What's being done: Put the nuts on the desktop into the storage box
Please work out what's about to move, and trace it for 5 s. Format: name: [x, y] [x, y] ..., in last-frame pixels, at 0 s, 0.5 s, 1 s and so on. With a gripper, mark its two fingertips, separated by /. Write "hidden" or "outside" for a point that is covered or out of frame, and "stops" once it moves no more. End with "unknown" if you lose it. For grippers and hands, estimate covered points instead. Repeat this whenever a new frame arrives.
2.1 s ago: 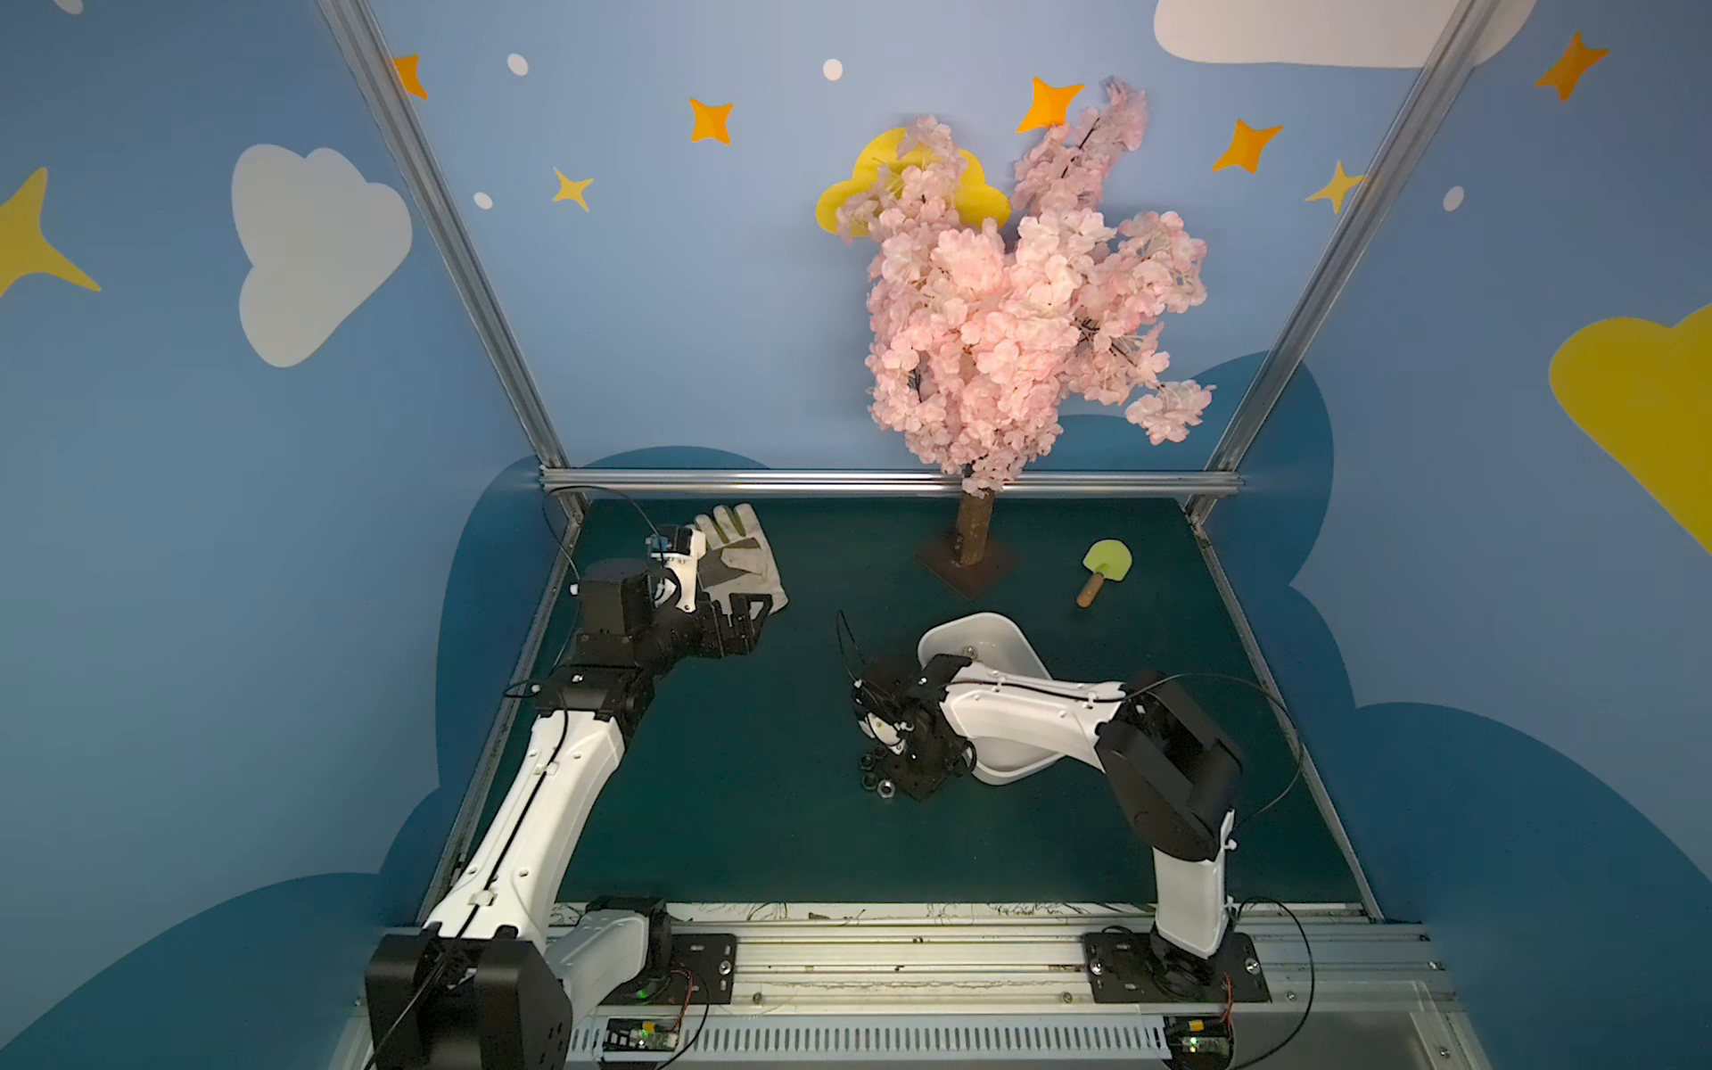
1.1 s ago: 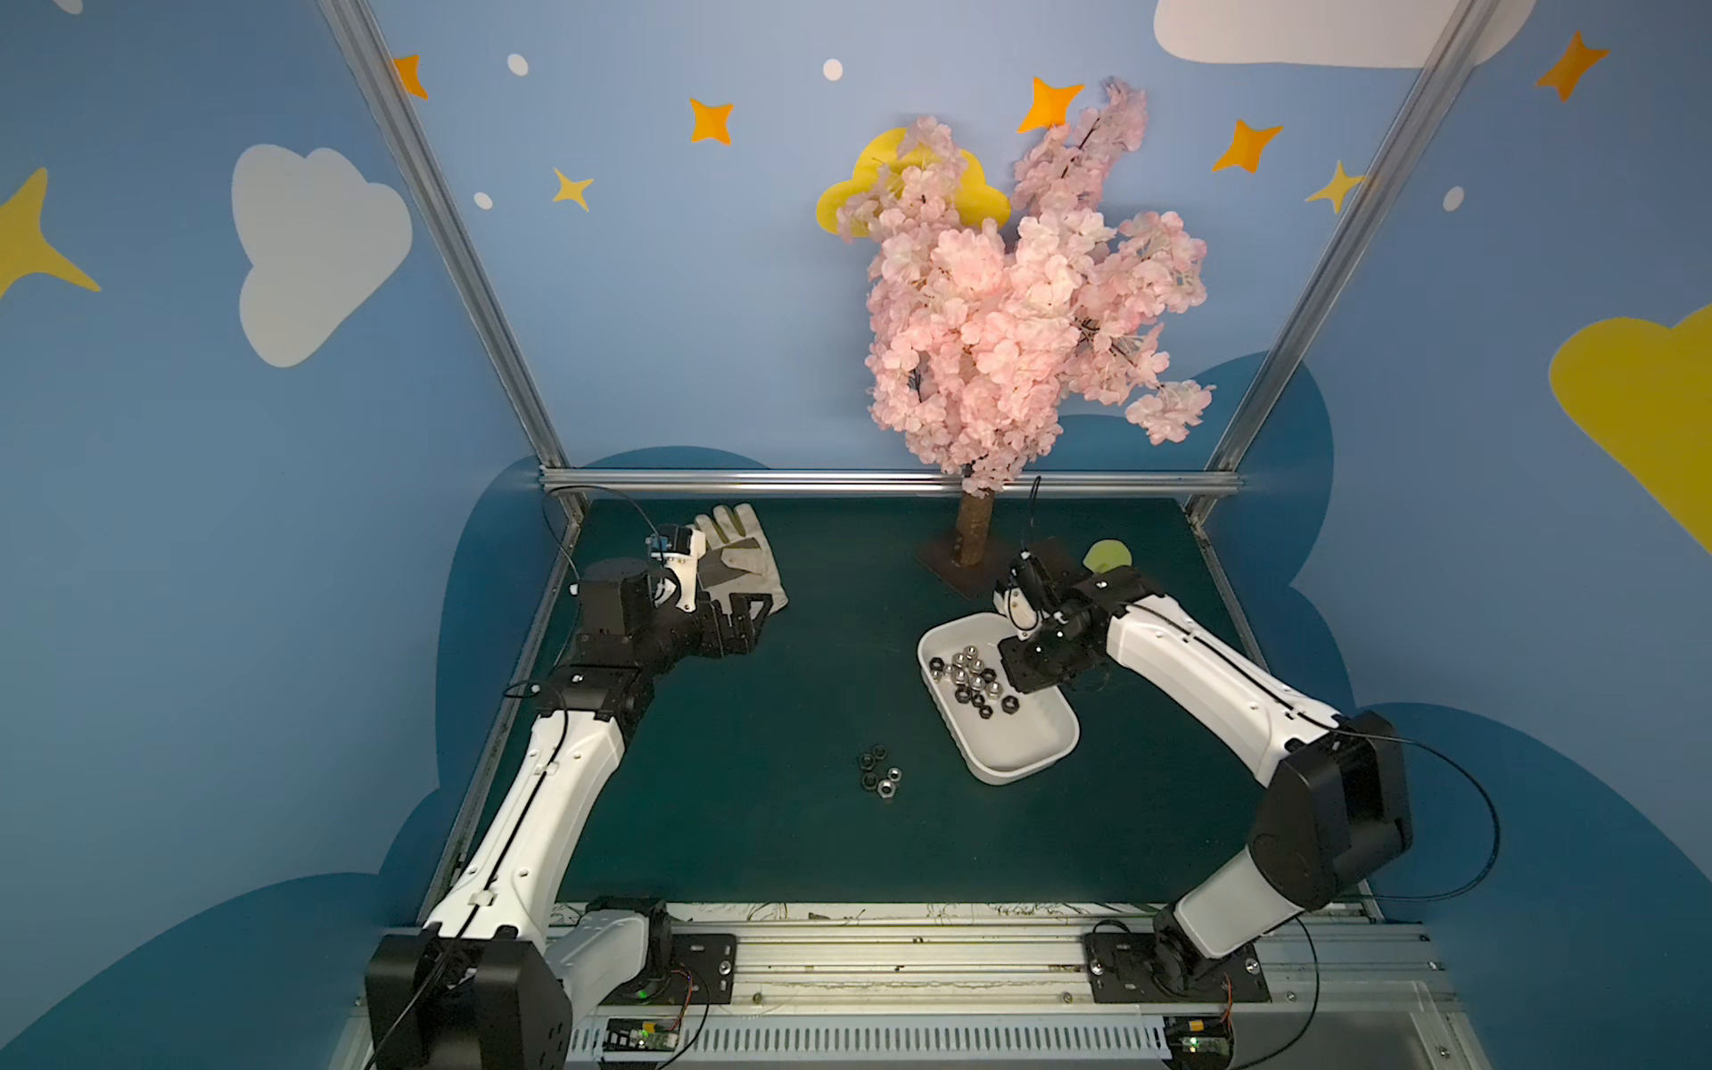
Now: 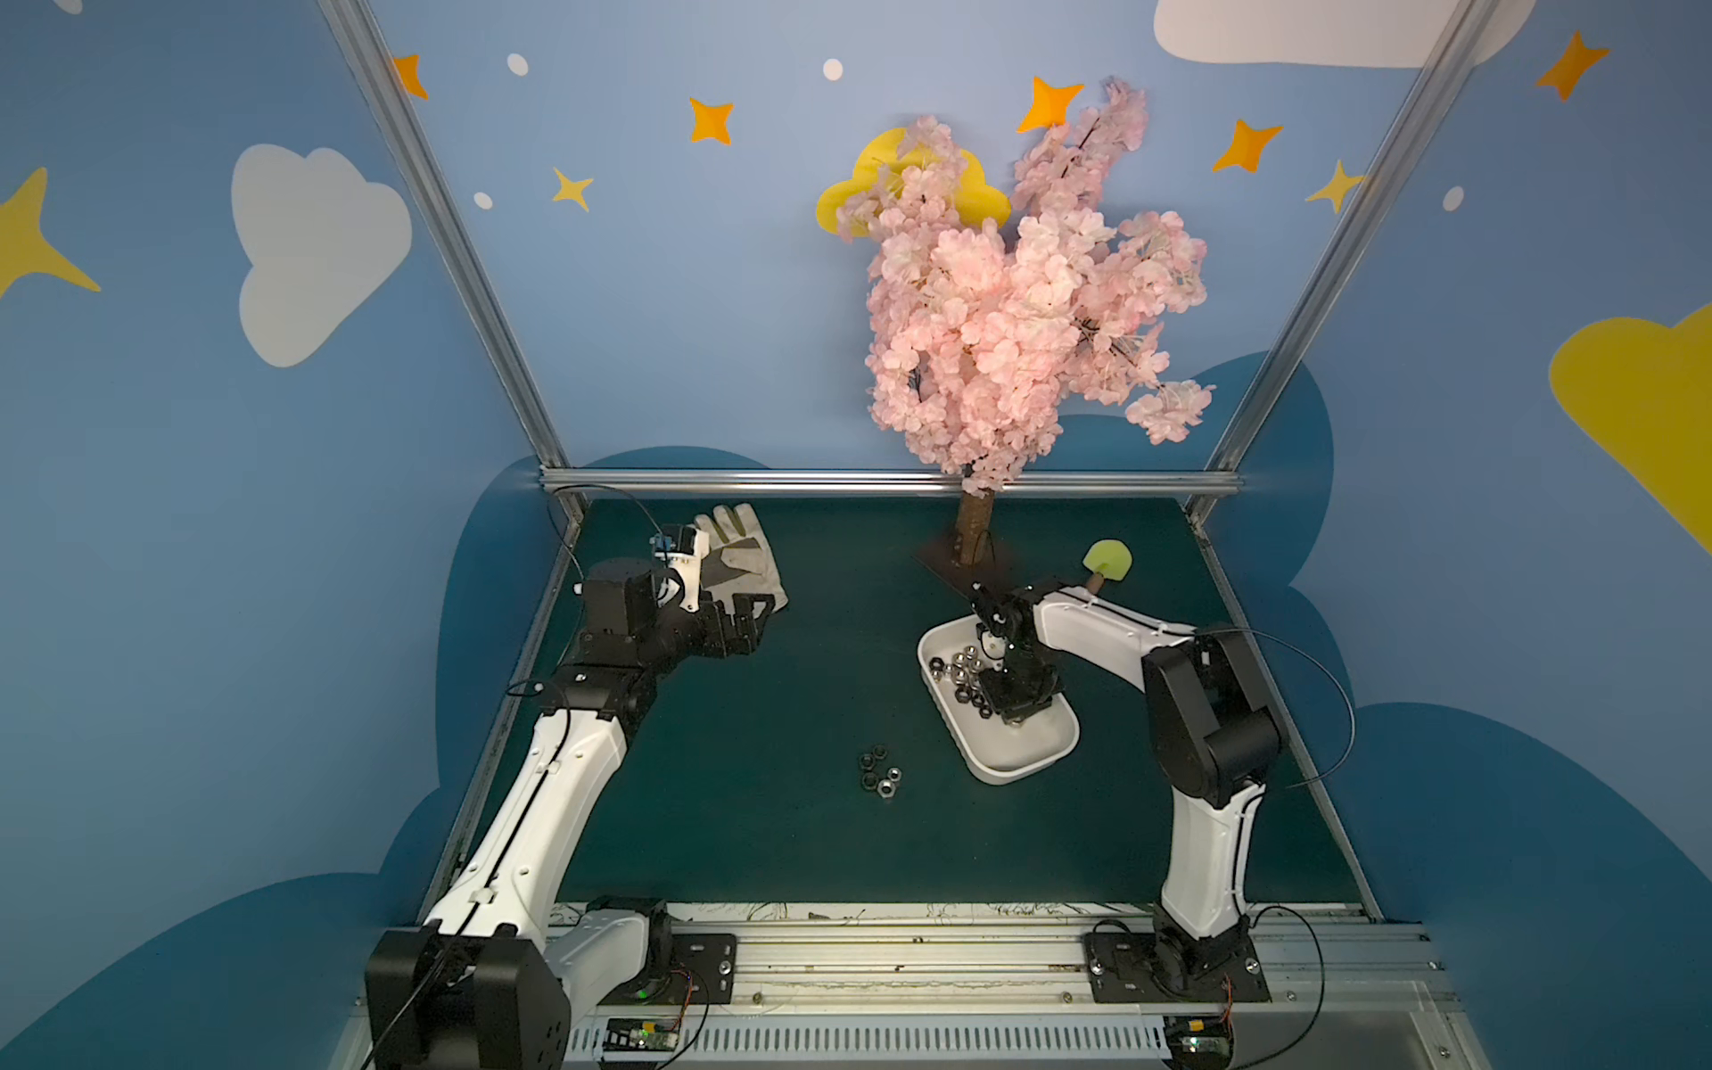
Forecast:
right gripper: [998, 706]/[1019, 717] [975, 675]/[994, 690] [945, 661]/[961, 680] [879, 716]/[899, 735] [842, 752]/[863, 769] [848, 759]/[868, 773] [854, 765]/[872, 775] [855, 762]/[870, 771] [859, 744]/[873, 752] [900, 674]/[911, 685] [981, 681]/[994, 689]

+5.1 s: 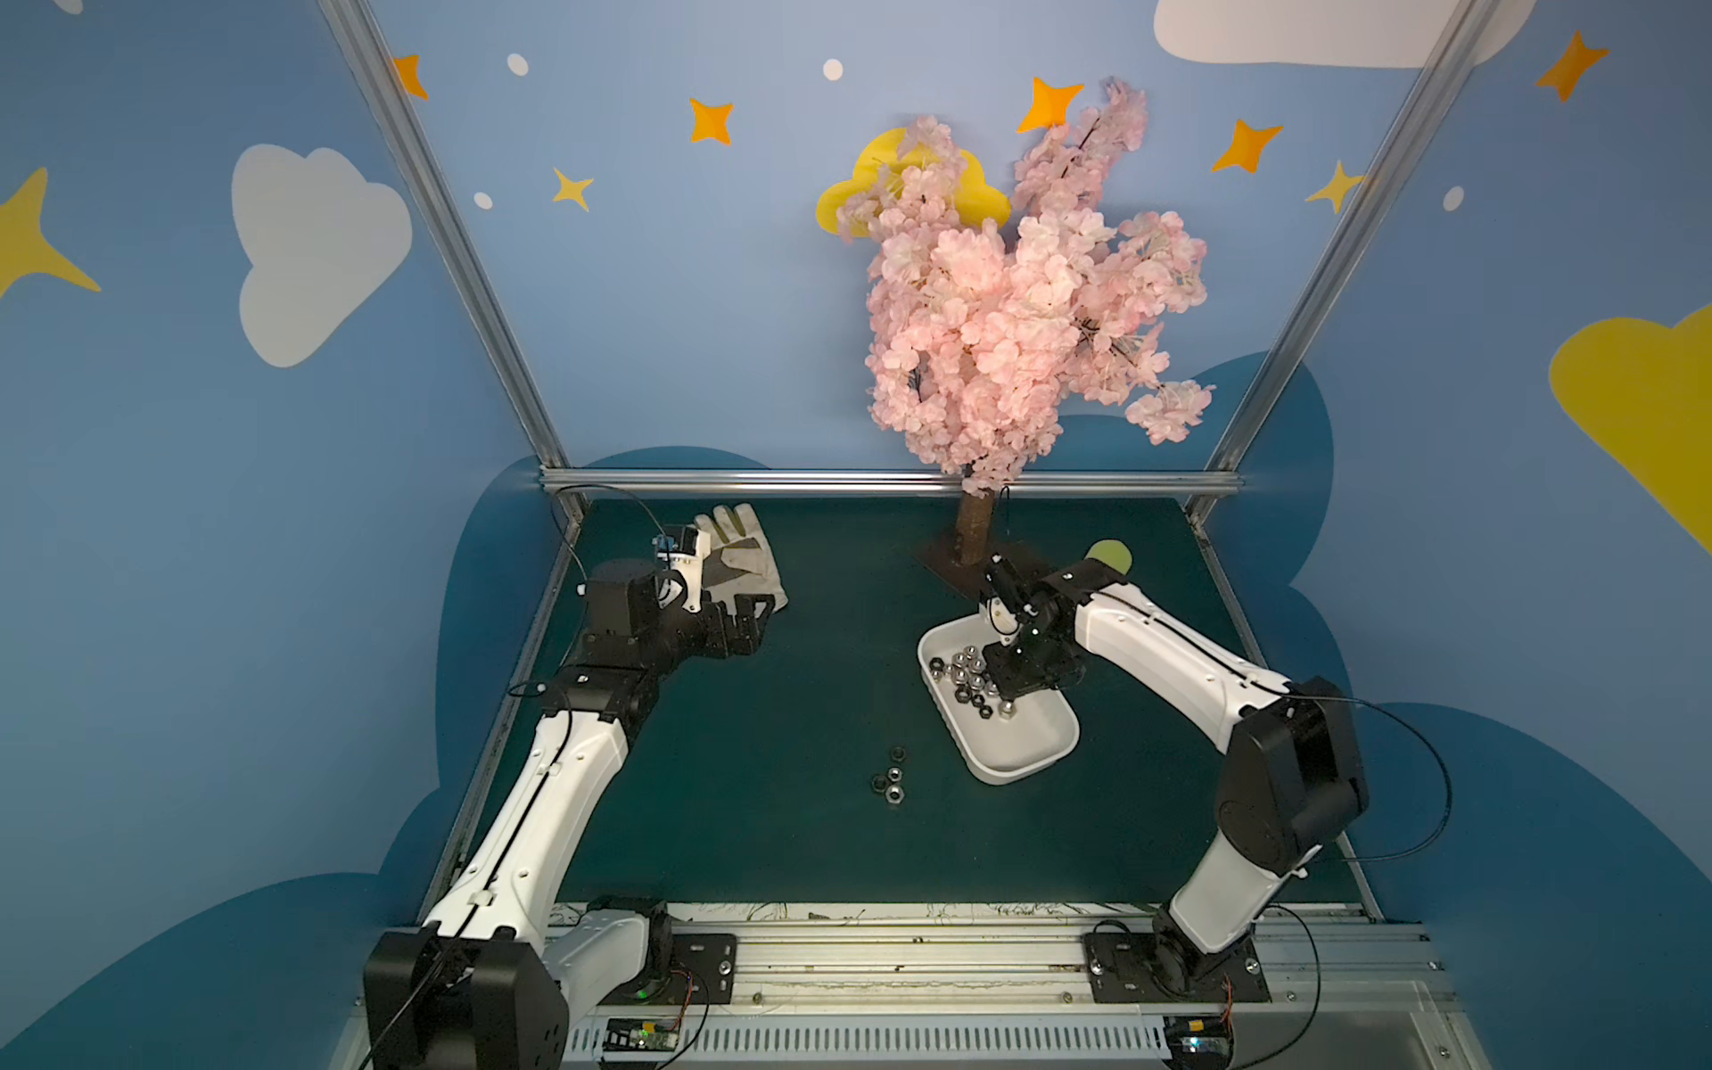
black nut: [896, 757] [896, 757] [896, 757] [896, 757] [896, 757] [896, 757] [896, 757] [896, 757] hidden hidden [744, 685]
right gripper: [998, 685]/[1011, 693] [998, 713]/[1013, 721] [989, 717]/[1009, 725] [982, 686]/[1004, 696] [922, 692]/[939, 709] [877, 725]/[897, 740] [868, 733]/[889, 748] [866, 736]/[888, 751] [862, 749]/[885, 764] [859, 762]/[883, 776] [853, 763]/[870, 774]

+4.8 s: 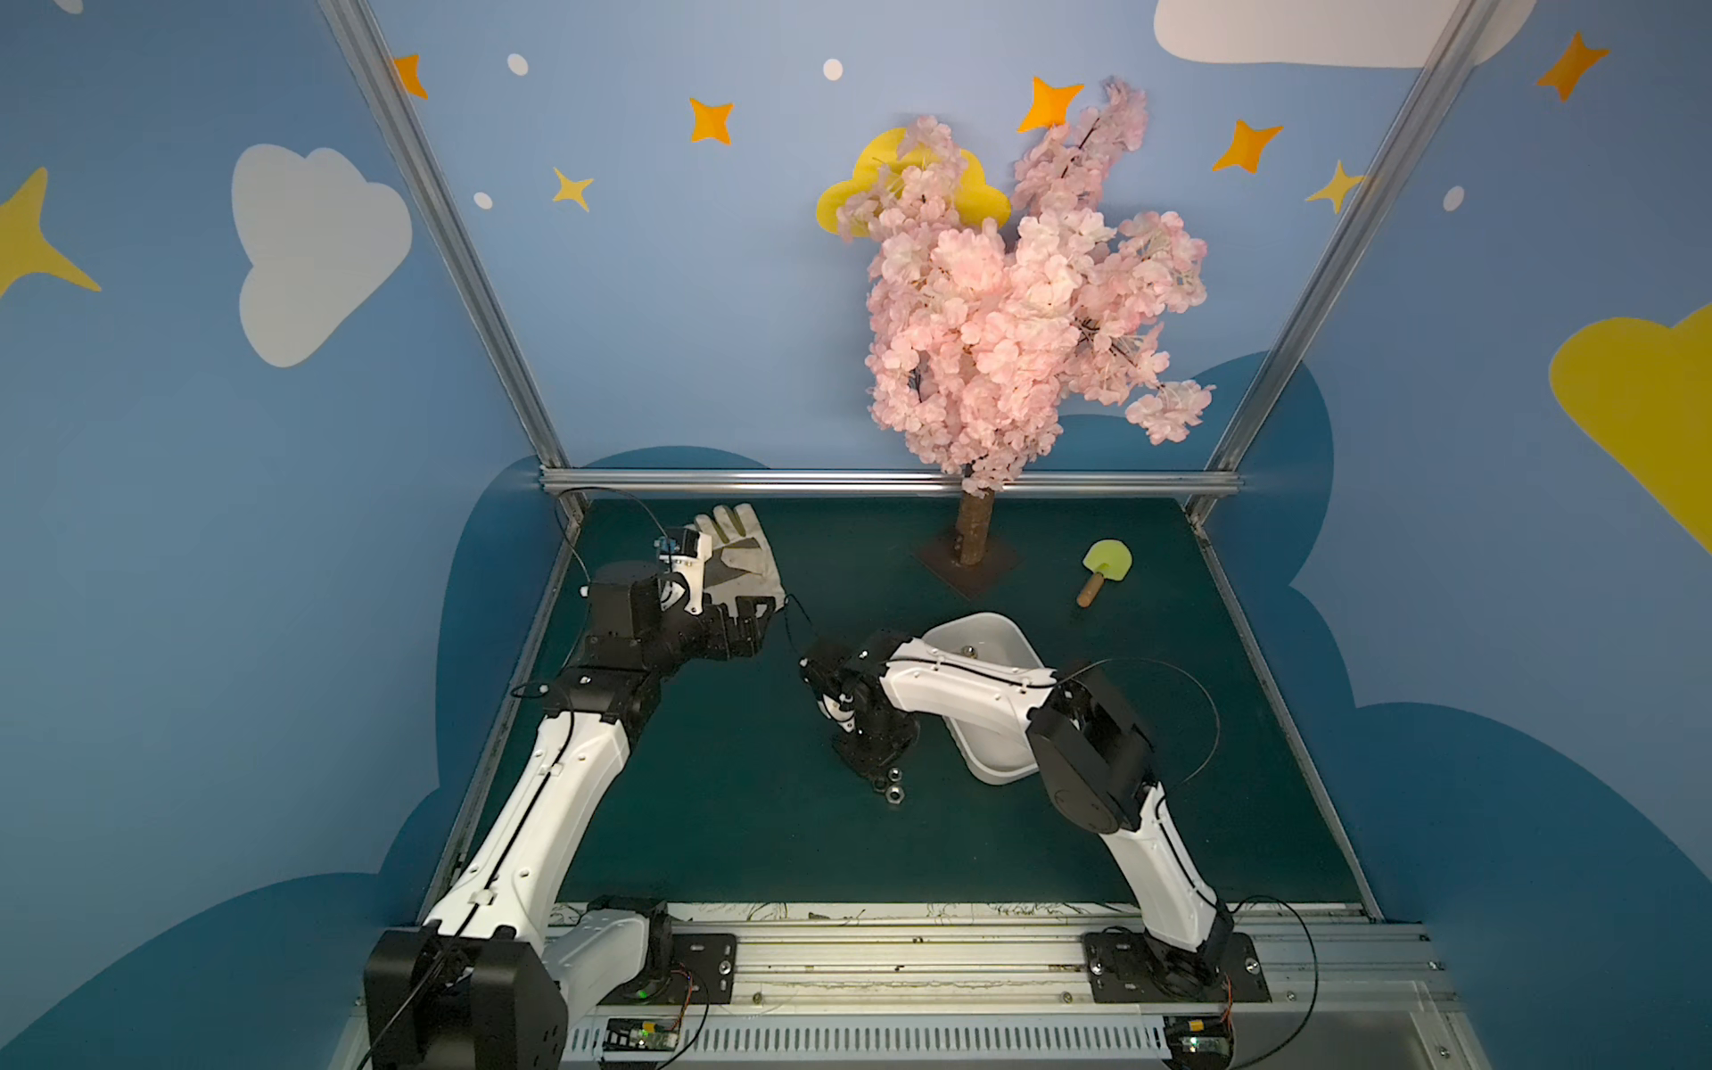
left gripper: [776, 605]/[762, 639] [758, 603]/[748, 638] [713, 600]/[714, 636] [711, 617]/[711, 647] [730, 638]/[697, 656] [727, 645]/[693, 658] [721, 649]/[695, 658] [720, 655]/[700, 660] [722, 661]/[706, 666] [896, 572]/[880, 575] [979, 647]/[963, 650]
right gripper: [859, 768]/[877, 778] [847, 746]/[863, 758] [856, 694]/[871, 711] [908, 655]/[922, 674] [963, 641]/[977, 663] [989, 640]/[1002, 664] [1001, 642]/[1014, 668] [1010, 647]/[1023, 675] [1014, 647]/[1027, 677] [1067, 634]/[1073, 669] [1081, 650]/[1086, 685]

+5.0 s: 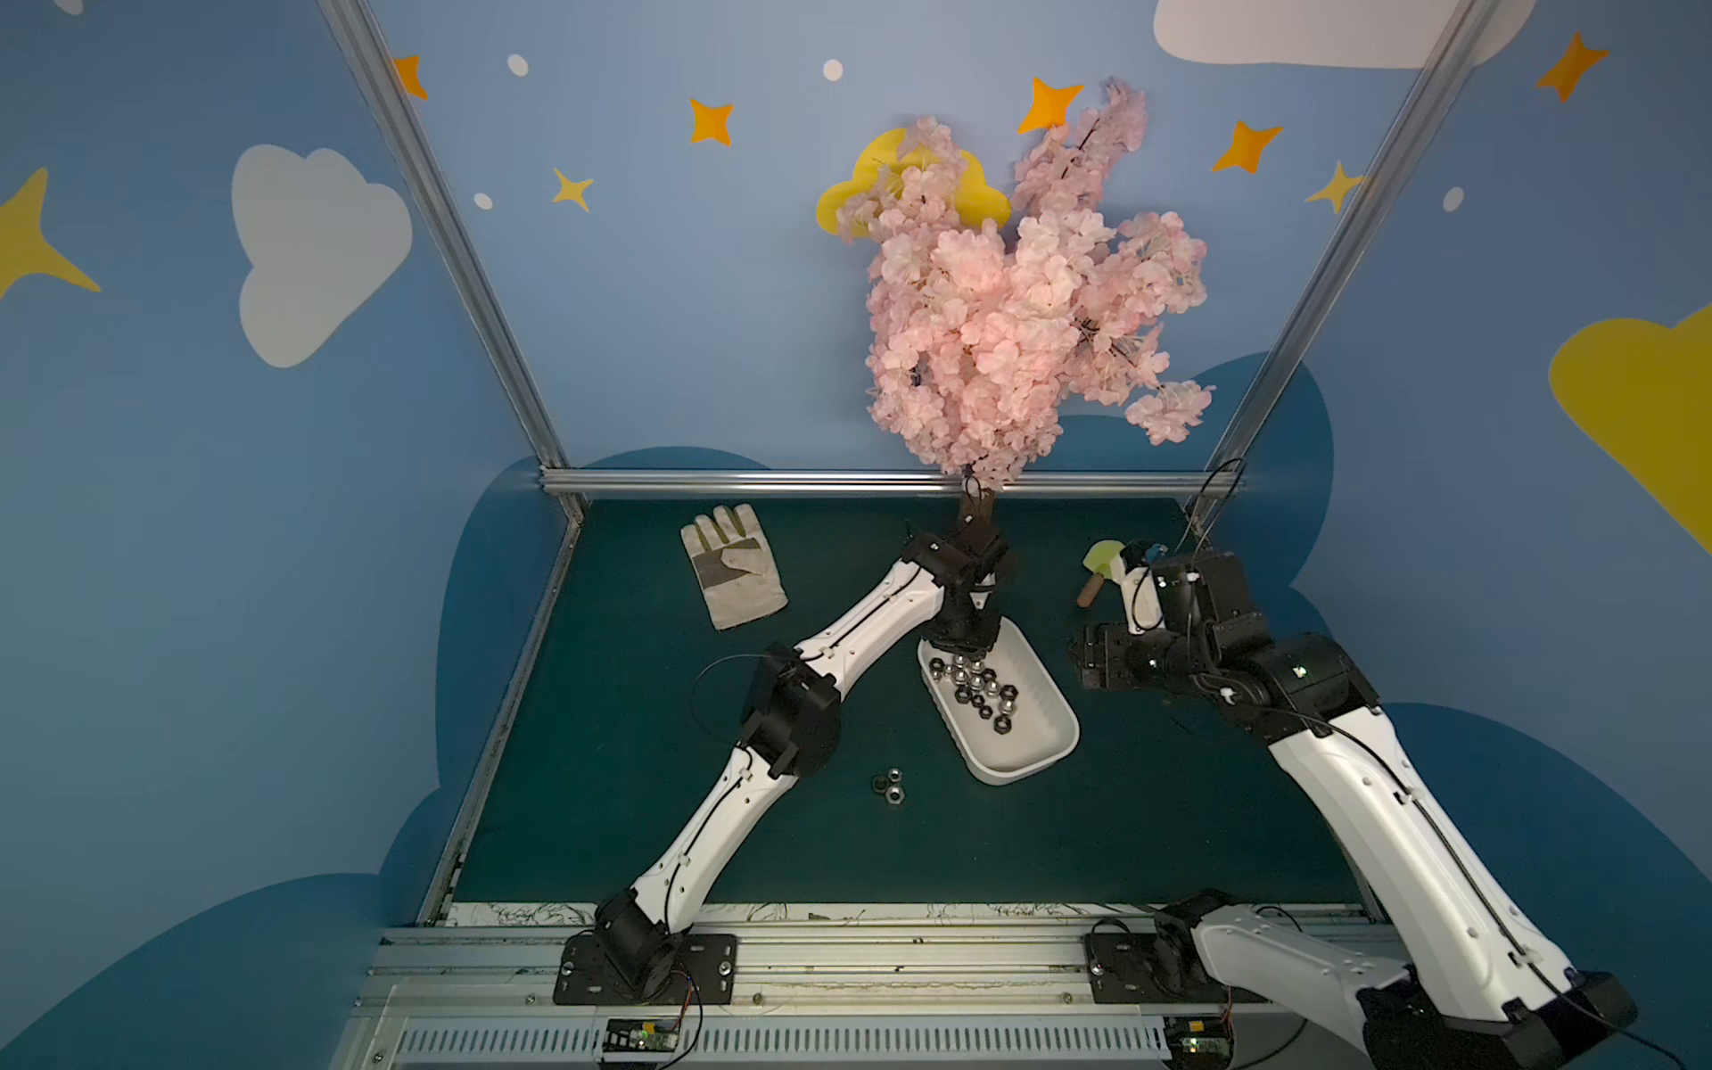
black nut: [877, 784] [877, 784] [877, 784] [877, 784] [877, 784] [877, 784] hidden hidden hidden hidden [1000, 661]
left gripper: [979, 647]/[963, 650] [992, 645]/[976, 647] [1007, 617]/[979, 626] [930, 533]/[922, 575] [764, 571]/[761, 611] [754, 575]/[749, 615] [754, 575]/[749, 615] [754, 575]/[749, 615] [760, 578]/[752, 617] stops
right gripper: [1081, 650]/[1086, 685] [1089, 658]/[1094, 690] [1078, 663]/[1088, 699] [994, 677]/[1016, 715] [888, 715]/[913, 745] [851, 762]/[878, 783] [856, 784]/[880, 796] [855, 775]/[872, 784] [903, 723]/[919, 731] [985, 655]/[1002, 663] [986, 653]/[1007, 659]

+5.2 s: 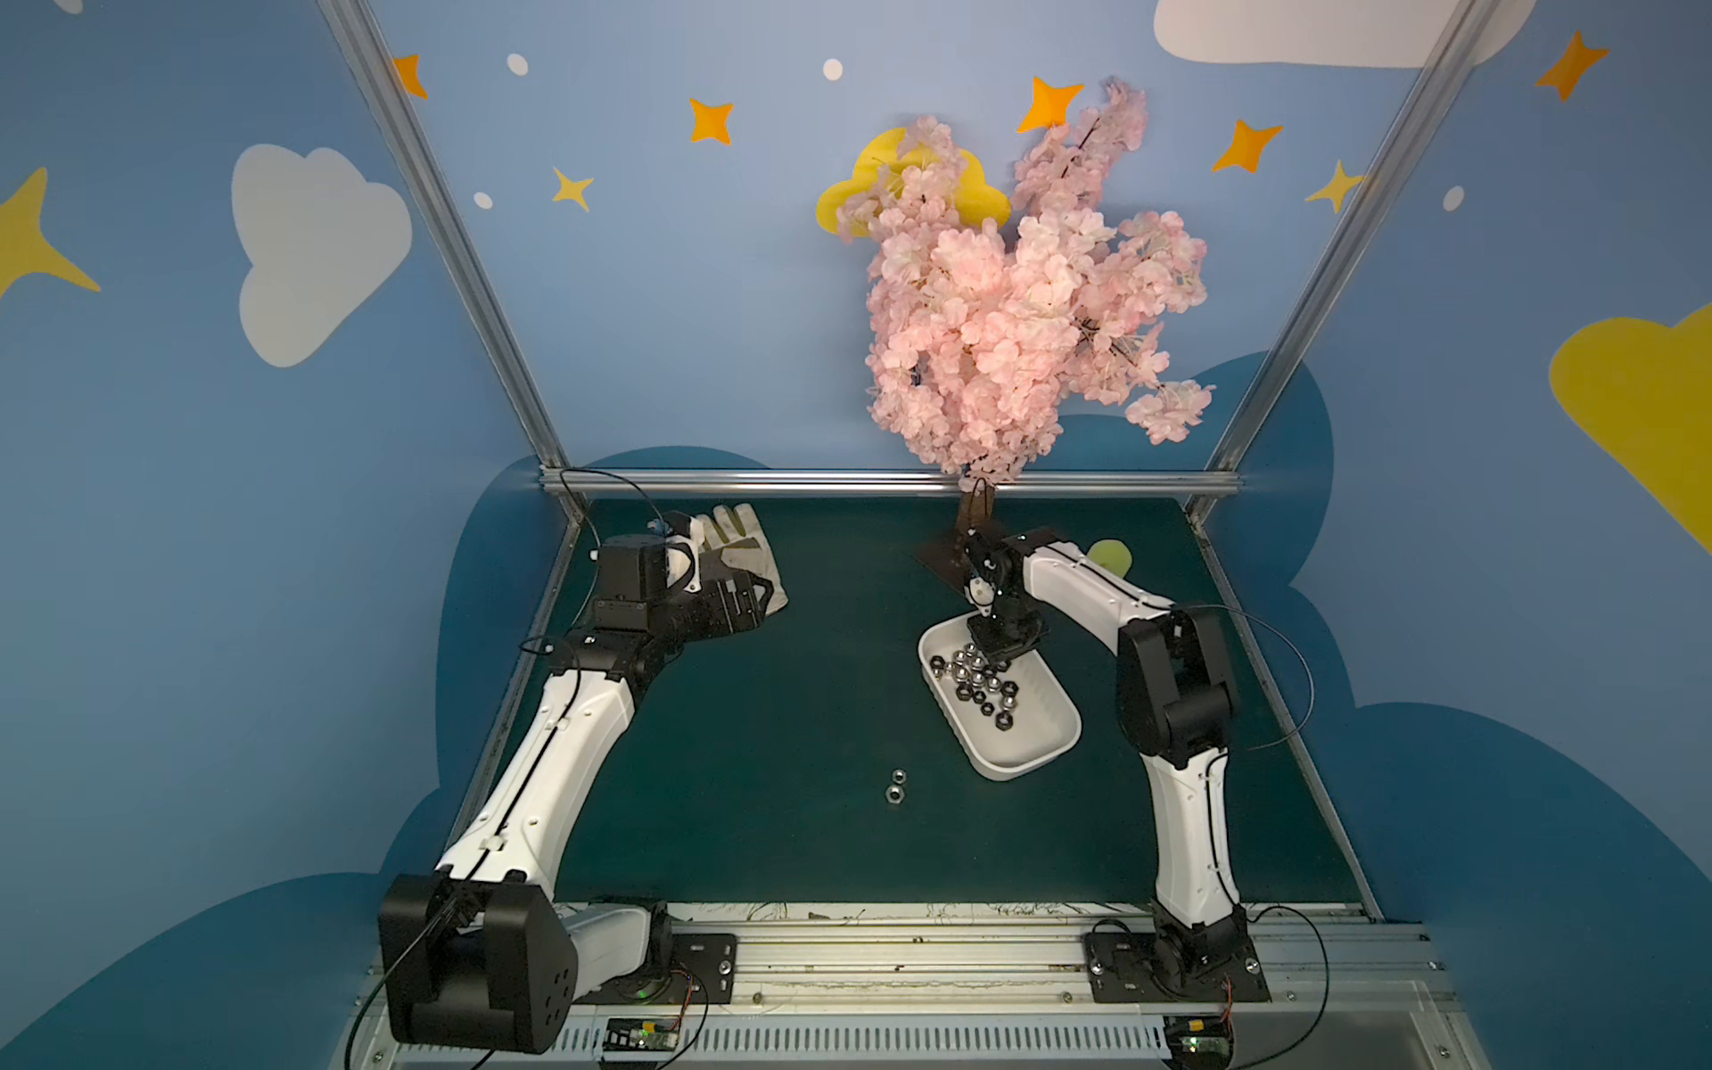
right gripper: [987, 653]/[1009, 658] [960, 647]/[982, 658] [883, 760]/[904, 778] [875, 797]/[896, 811] [873, 795]/[892, 806] [870, 793]/[887, 802] [922, 720]/[937, 730] [993, 678]/[1007, 687] [1013, 700]/[1030, 706] [1006, 701]/[1026, 705] [934, 719]/[957, 731]

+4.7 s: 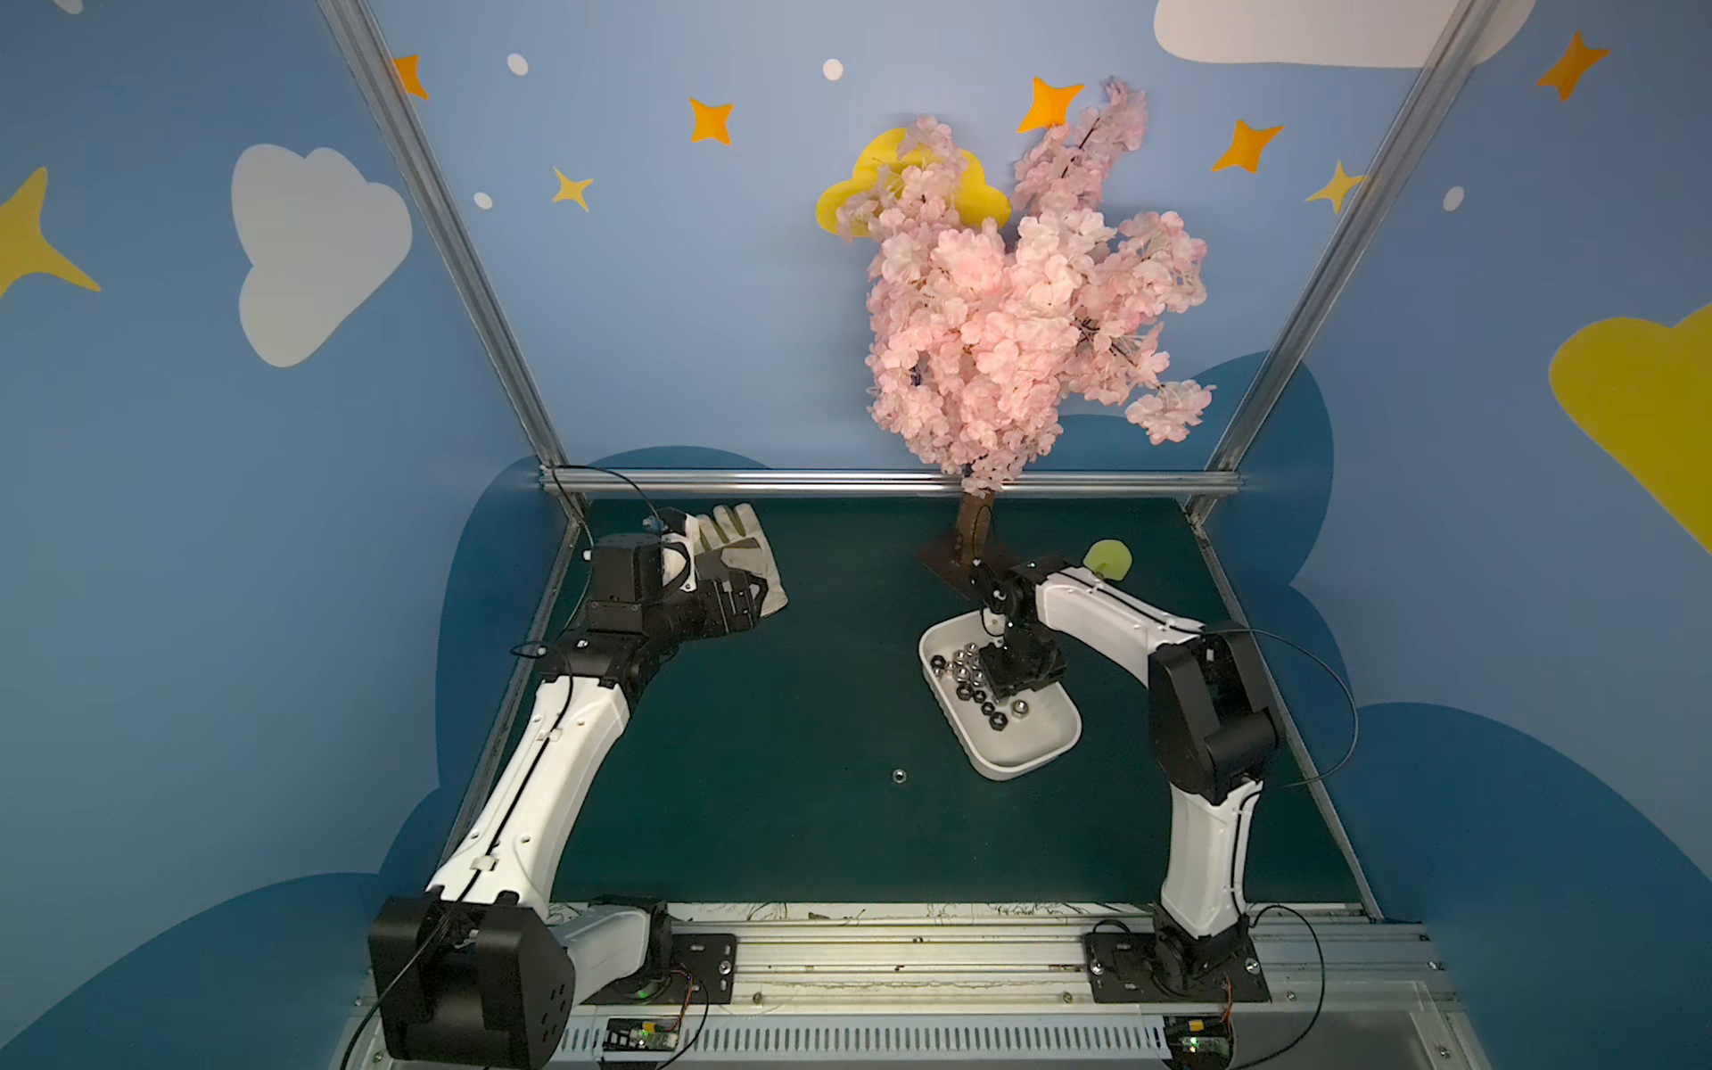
small silver nut: [899, 776] [899, 776] hidden hidden hidden hidden [979, 642] stops
left gripper: [768, 583]/[757, 621] [768, 583]/[757, 621] [768, 583]/[757, 621] [762, 580]/[752, 621] [761, 580]/[751, 621] [755, 580]/[748, 621] [744, 580]/[739, 623] [709, 616]/[712, 656] [698, 643]/[702, 677] [719, 666]/[720, 698] [733, 677]/[733, 709]
right gripper: [992, 690]/[1017, 695] [883, 744]/[904, 762] [883, 773]/[904, 784] [904, 747]/[918, 753] [969, 631]/[983, 638] [973, 629]/[988, 634] [971, 625]/[994, 632] [1030, 592]/[1036, 621] [1090, 616]/[1088, 649] [1112, 660]/[1106, 692] [1110, 669]/[1102, 701]

